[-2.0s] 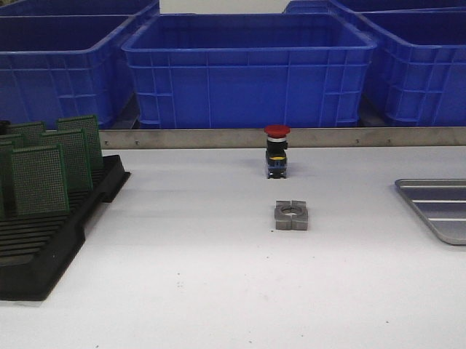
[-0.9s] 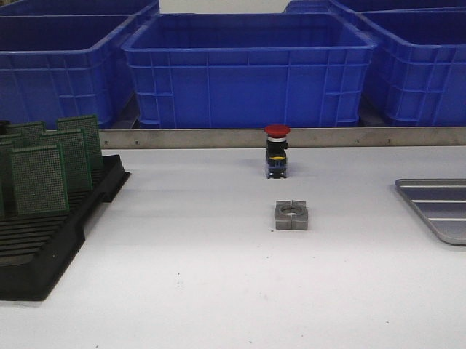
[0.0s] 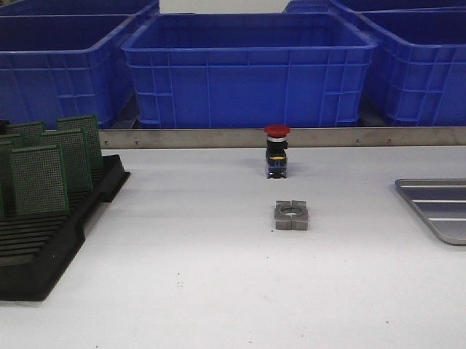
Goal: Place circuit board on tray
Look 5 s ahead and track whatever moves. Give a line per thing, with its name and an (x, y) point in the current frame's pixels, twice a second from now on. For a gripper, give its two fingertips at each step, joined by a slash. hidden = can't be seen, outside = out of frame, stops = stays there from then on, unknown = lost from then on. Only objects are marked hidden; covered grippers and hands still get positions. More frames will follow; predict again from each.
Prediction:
green perforated circuit board: (39, 180) (39, 180) (39, 180) (39, 180) (39, 180) (37, 181) (39, 159) (70, 120) (124, 105) (179, 90) (211, 81)
robot's left gripper: outside outside outside (9, 122)/outside (30, 129)/(11, 155) (42, 164)/(23, 187) (33, 165)/(33, 165) (70, 84)/(70, 84) (183, 70)/(183, 70) (212, 75)/(211, 75) (211, 75)/(211, 75)

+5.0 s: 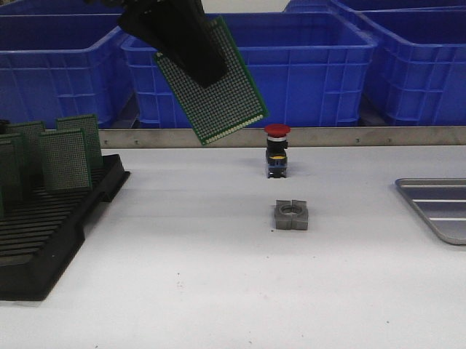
green perforated circuit board: (211, 81) (212, 80) (213, 80) (213, 80) (213, 80) (259, 64) (326, 40) (429, 63) (445, 129) (459, 191) (454, 203)
robot's left gripper: (212, 75)/(211, 75) (213, 74)/(212, 74) (213, 73)/(213, 74) (213, 73)/(213, 74) (213, 73)/(213, 74) (216, 71)/(209, 78) (220, 66)/(207, 81) stops
robot's right gripper: outside outside (403, 60)/(425, 53) (270, 101)/(289, 92) (232, 99)/(240, 94) (235, 98)/(235, 98) (300, 68)/(300, 68) outside outside (465, 197)/outside (452, 182)/outside

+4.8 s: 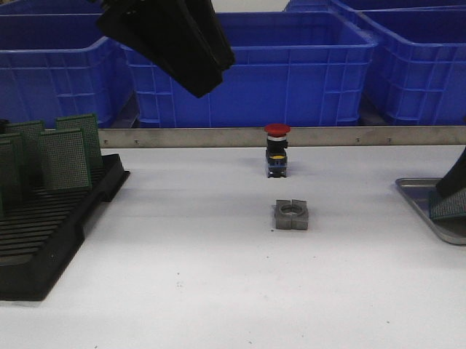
green perforated circuit board: (66, 161) (66, 161) (66, 161) (66, 161) (66, 161) (65, 161) (62, 147) (72, 120) (186, 48) (258, 48) (270, 51)
robot's left gripper: (220, 66)/(207, 81) (220, 66)/(207, 81) (205, 75)/(188, 93) (80, 72)/(64, 94) (55, 112)/(41, 135) (62, 137)/(49, 160) (52, 152)/(51, 154) (64, 109)/(64, 110) (171, 25)/(171, 25) (254, 43)/(254, 43) (254, 43)/(254, 43)
robot's right gripper: (455, 188)/outside (463, 178)/outside outside outside outside outside outside outside outside (453, 140)/outside (419, 38)/(424, 50)

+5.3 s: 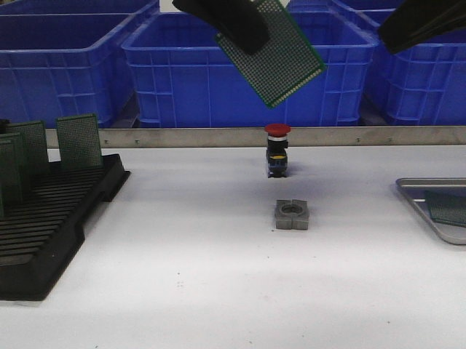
green perforated circuit board: (270, 51) (270, 51) (270, 51) (270, 51) (304, 41) (463, 48) (465, 149) (459, 189) (447, 207) stops
robot's left gripper: (255, 43)/(254, 43) (255, 42)/(255, 43) (255, 42)/(255, 43) (255, 41)/(255, 43) (257, 37)/(253, 49) (257, 37)/(253, 49) (257, 37)/(253, 49) (257, 37)/(253, 49) (257, 37)/(253, 49) (255, 38)/(256, 47) outside
robot's right gripper: (395, 27)/(398, 38) (317, 44)/(320, 49) (297, 59)/(299, 61) (297, 59)/(297, 59) (326, 50)/(326, 50) outside outside outside outside outside (450, 83)/outside

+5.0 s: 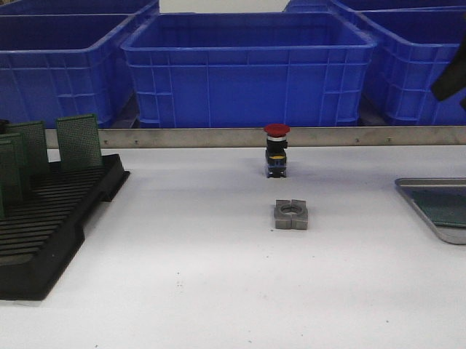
robot's right gripper: (450, 83)/outside outside outside outside outside outside stops

